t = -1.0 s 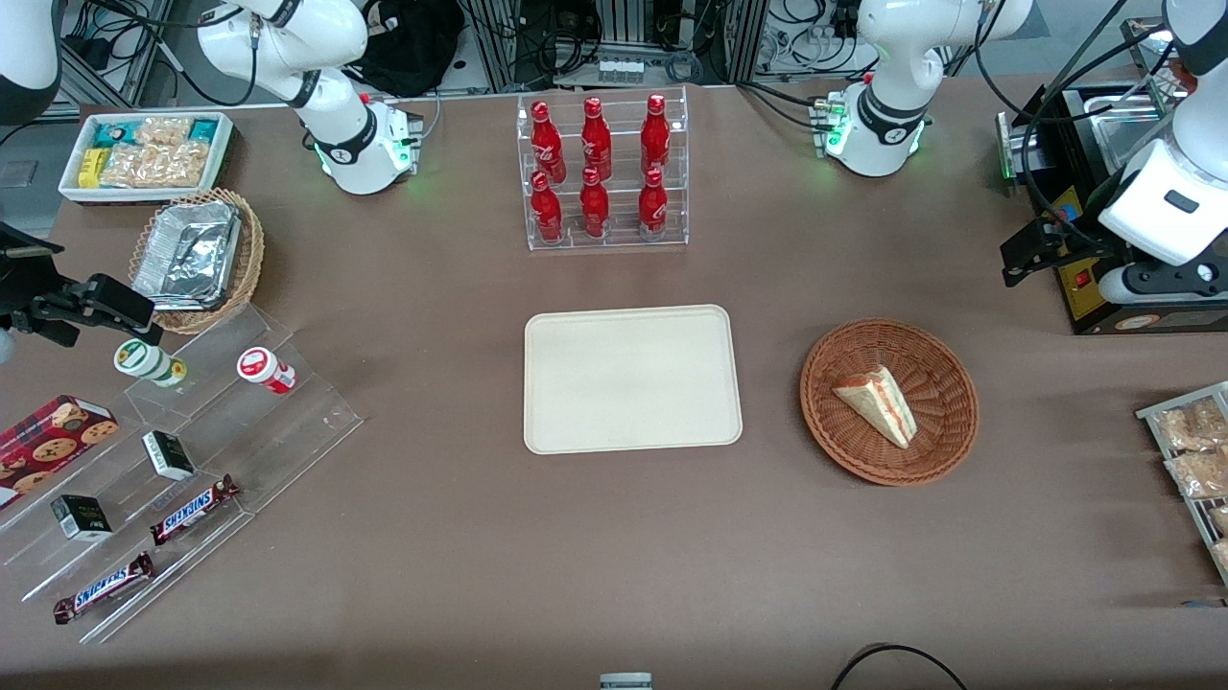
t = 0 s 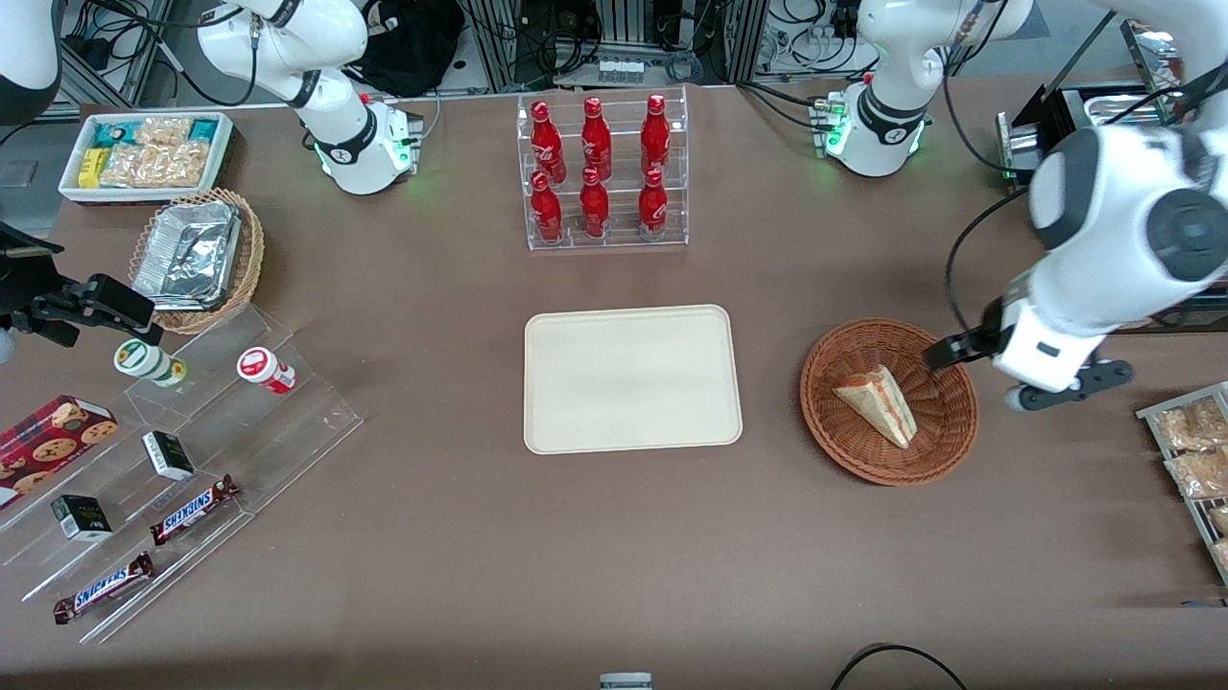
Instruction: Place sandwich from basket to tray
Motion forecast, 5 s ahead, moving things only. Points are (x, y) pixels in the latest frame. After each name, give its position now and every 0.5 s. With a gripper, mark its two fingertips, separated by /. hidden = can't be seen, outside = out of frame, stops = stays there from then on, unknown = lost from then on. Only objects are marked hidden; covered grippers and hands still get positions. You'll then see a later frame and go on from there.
triangular sandwich: (877, 404) (877, 404) (877, 404) (865, 403) (833, 401) (802, 398) (751, 394) (660, 385) (636, 375) (627, 370) (627, 370)
gripper: (935, 363)/(995, 344) (888, 389)/(919, 346) (867, 392)/(896, 351) (860, 400)/(888, 361) (871, 401)/(881, 387) (870, 386)/(876, 379) (717, 348)/(724, 344) (647, 348)/(654, 346) (625, 342)/(633, 341) (605, 353)/(644, 348) (683, 346)/(741, 323)

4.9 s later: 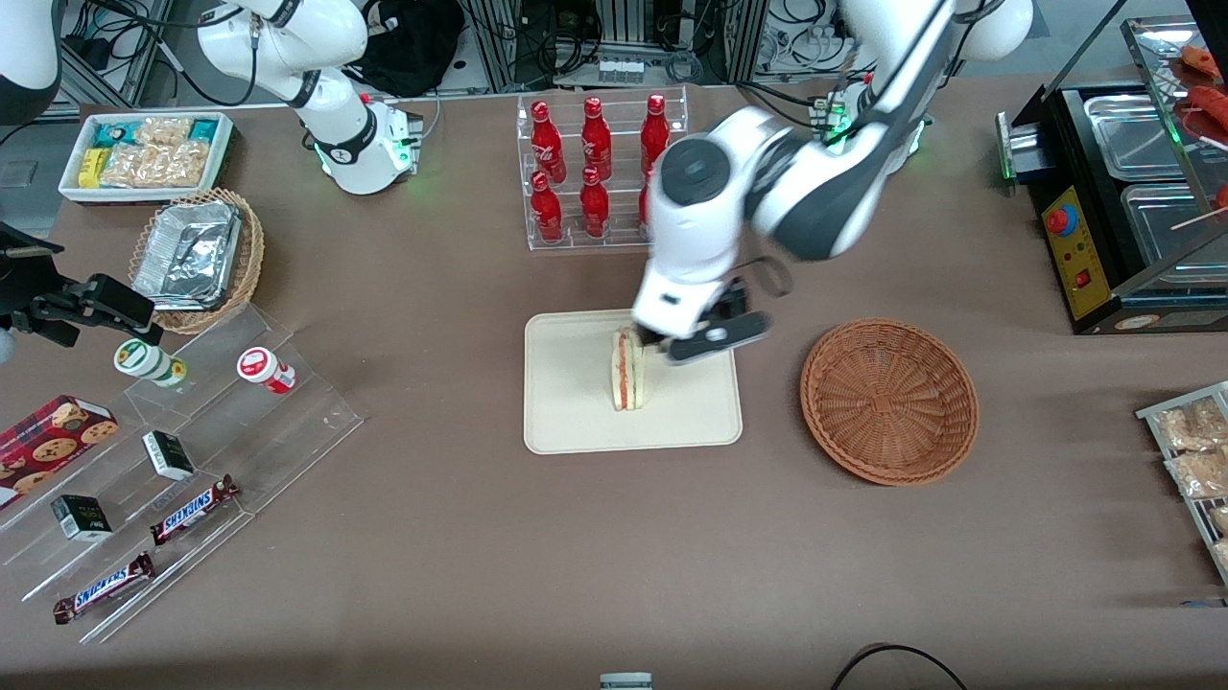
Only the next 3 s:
gripper: (666, 348)/(723, 327) (845, 326)/(912, 297) (952, 287)/(1028, 272) (1013, 280)/(1092, 273) (1023, 292)/(1106, 285) (1029, 259)/(1113, 250) (1026, 253)/(1110, 246)

